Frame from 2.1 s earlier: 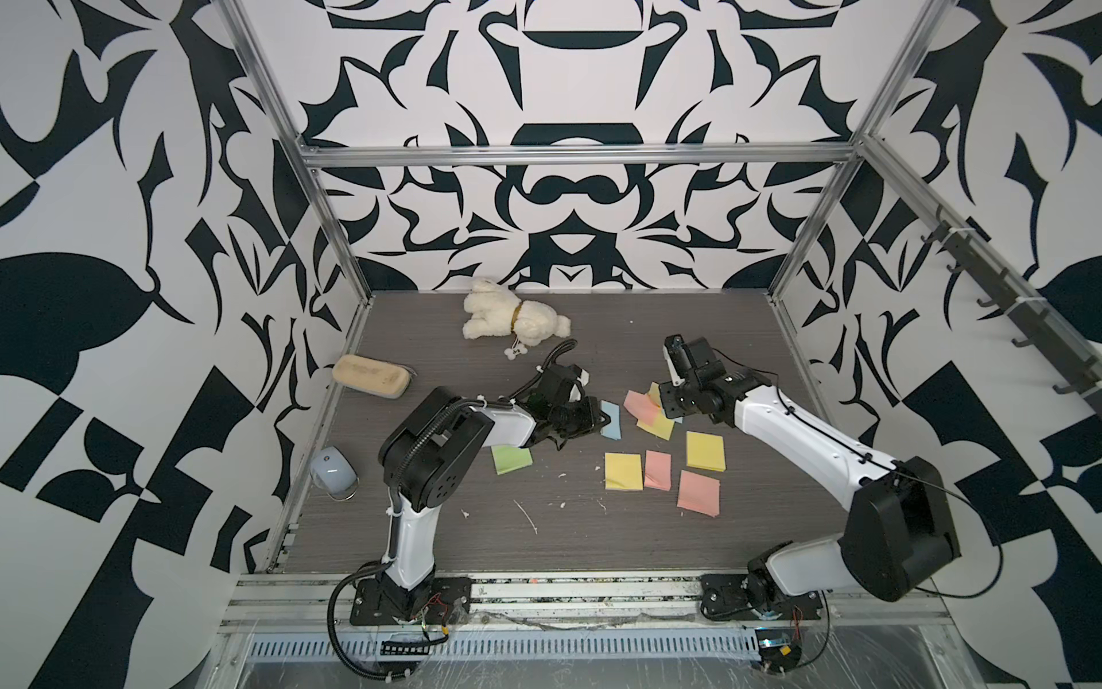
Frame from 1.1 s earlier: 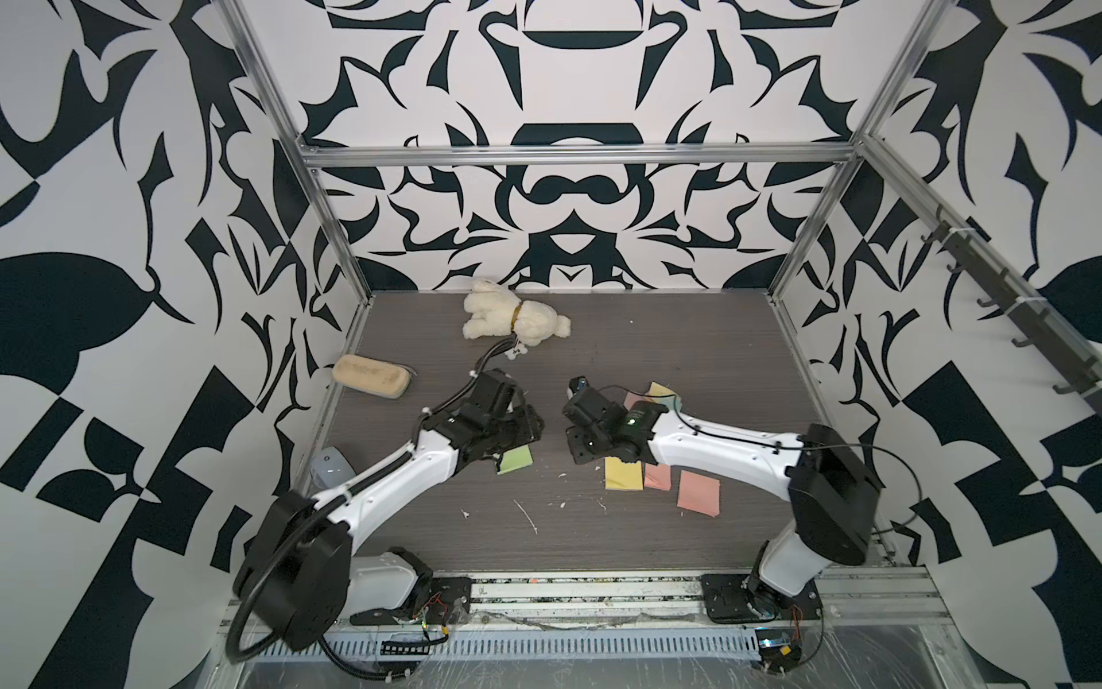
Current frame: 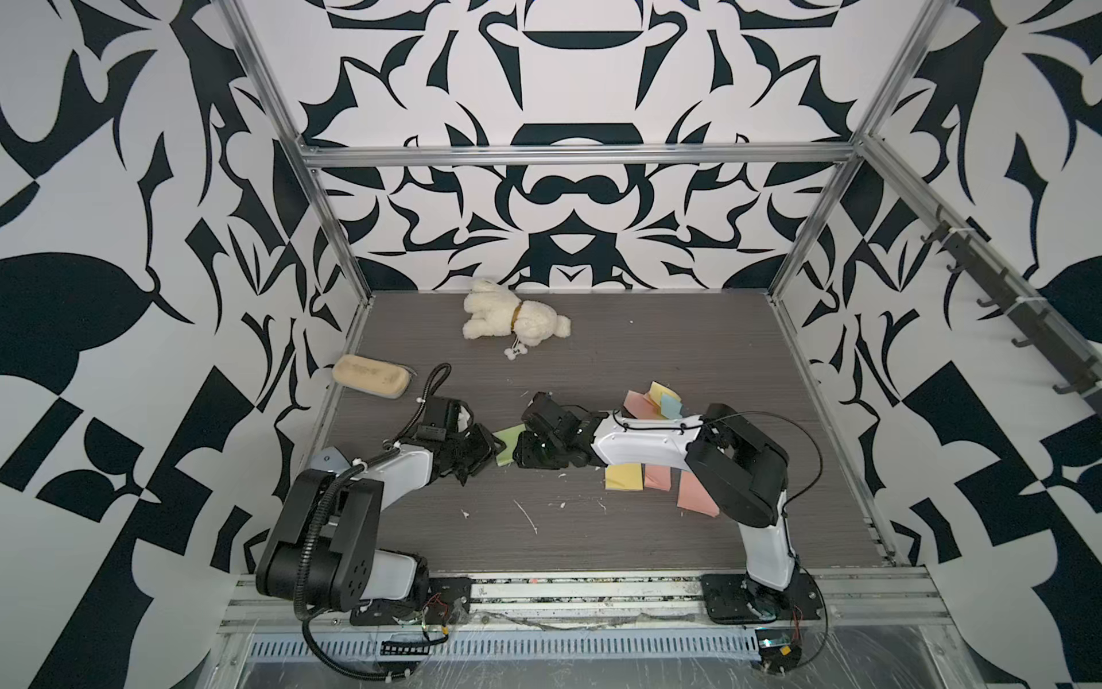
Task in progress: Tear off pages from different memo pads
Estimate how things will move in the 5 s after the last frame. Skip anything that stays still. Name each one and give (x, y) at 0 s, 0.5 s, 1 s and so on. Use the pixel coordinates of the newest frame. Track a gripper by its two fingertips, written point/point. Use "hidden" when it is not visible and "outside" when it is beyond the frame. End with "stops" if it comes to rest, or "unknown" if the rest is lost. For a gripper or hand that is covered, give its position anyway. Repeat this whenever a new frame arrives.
green memo pad: (511, 444) (511, 444) (511, 444) (509, 441) (511, 435) (528, 418) (536, 403) (530, 401) (528, 405) (527, 410) (526, 415)
green memo page: (511, 444) (511, 444) (511, 444) (509, 441) (511, 435) (528, 418) (536, 403) (530, 401) (528, 405) (527, 410) (526, 415)
robot's left gripper: (496, 456)/(505, 446) (496, 455)/(505, 447) (495, 451)/(504, 444) (496, 449)/(504, 442) (496, 449)/(504, 442) (489, 420)/(501, 405) (519, 401)/(530, 388) (525, 390)/(527, 386) (520, 385)/(521, 384) (517, 392)/(518, 390) (517, 399)/(518, 398)
robot's right gripper: (508, 453)/(524, 454) (510, 450)/(530, 449) (506, 446)/(524, 446) (503, 442)/(520, 442) (507, 441)/(515, 441) (536, 421)/(538, 421) (540, 404)/(541, 405) (539, 408)/(540, 410) (544, 414)/(554, 420) (558, 418)/(572, 420) (547, 436)/(560, 426)

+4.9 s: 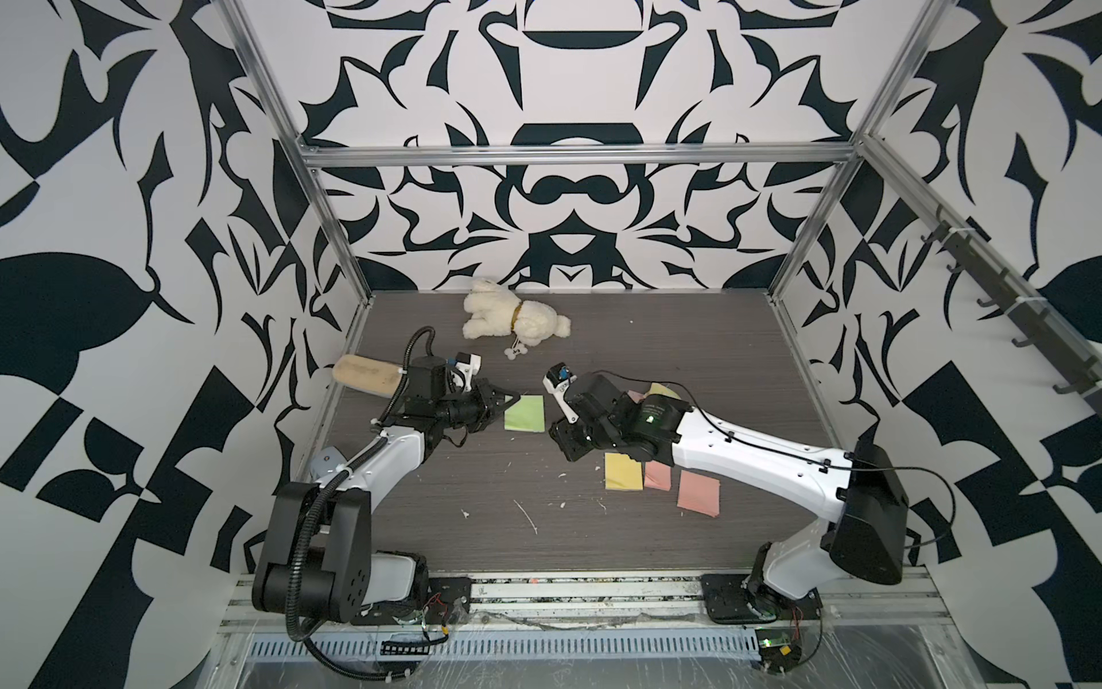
green memo pad: (525, 413) (530, 419) (534, 425) (539, 431) (539, 432) (539, 434) (540, 435) stops
green memo page: (525, 413) (530, 419) (534, 425) (539, 431) (539, 432) (539, 434) (540, 435) stops
robot's left gripper: (517, 398)/(518, 396) (527, 407)/(528, 406) (539, 410)/(540, 409) (544, 413)/(545, 412) (544, 414)/(545, 413) stops
robot's right gripper: (547, 431)/(561, 422) (530, 455)/(546, 435) (526, 455)/(540, 438) (536, 440)/(544, 431) (532, 459)/(546, 441) (541, 448)/(553, 434) (532, 452)/(545, 437) (537, 446)/(544, 438) (537, 445)/(538, 445) (536, 445)/(536, 445) (545, 445)/(555, 440)

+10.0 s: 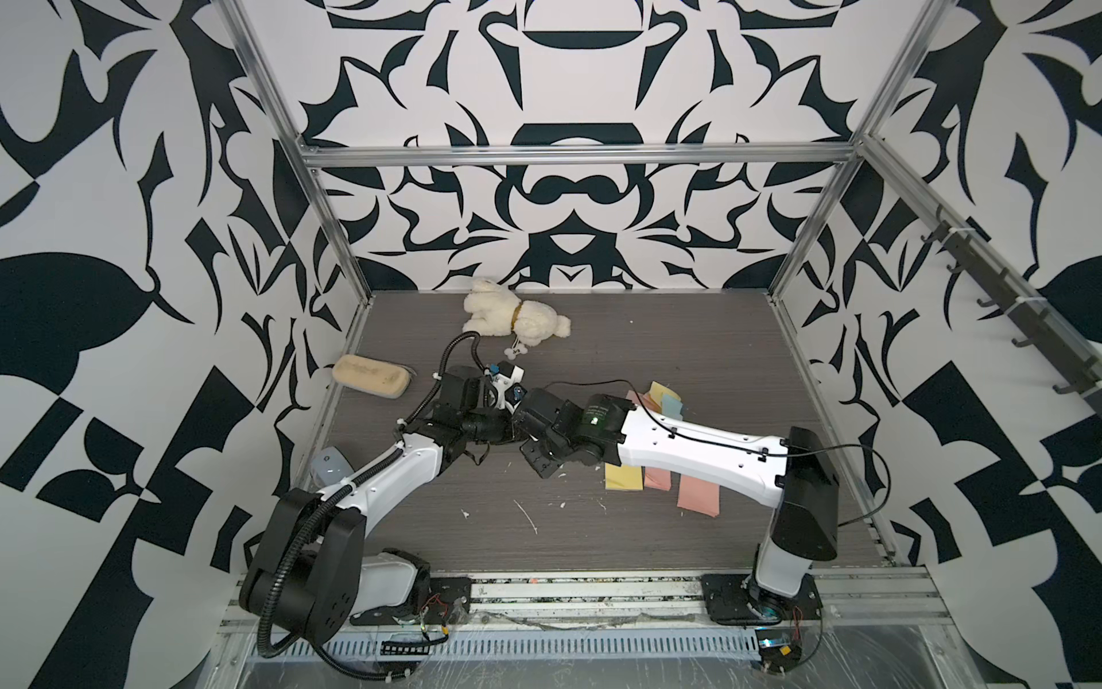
green memo pad: hidden hidden hidden hidden (537, 432) (542, 428) (546, 425) (549, 436) (552, 454) stops
green memo page: hidden hidden hidden hidden (537, 432) (542, 428) (547, 420) (563, 400) hidden (650, 411) (649, 411)
robot's left gripper: (548, 423)/(549, 423) (548, 423)/(549, 422) (548, 422)/(549, 422) (541, 418)/(549, 415) (523, 420)/(538, 416) (521, 424)/(539, 421) (537, 426)/(541, 426) (539, 441)/(540, 440) (551, 459)/(553, 458) (542, 461)/(552, 456) (491, 428)/(524, 422)
robot's right gripper: (533, 443)/(533, 443) (532, 449)/(539, 441) (537, 443)/(538, 442) (538, 434)/(538, 434) (547, 423)/(547, 422) (549, 416)/(549, 416) (551, 409)/(551, 409) (633, 371)/(634, 371) (633, 408)/(635, 407) (624, 397)/(642, 391) (691, 396)/(720, 395)

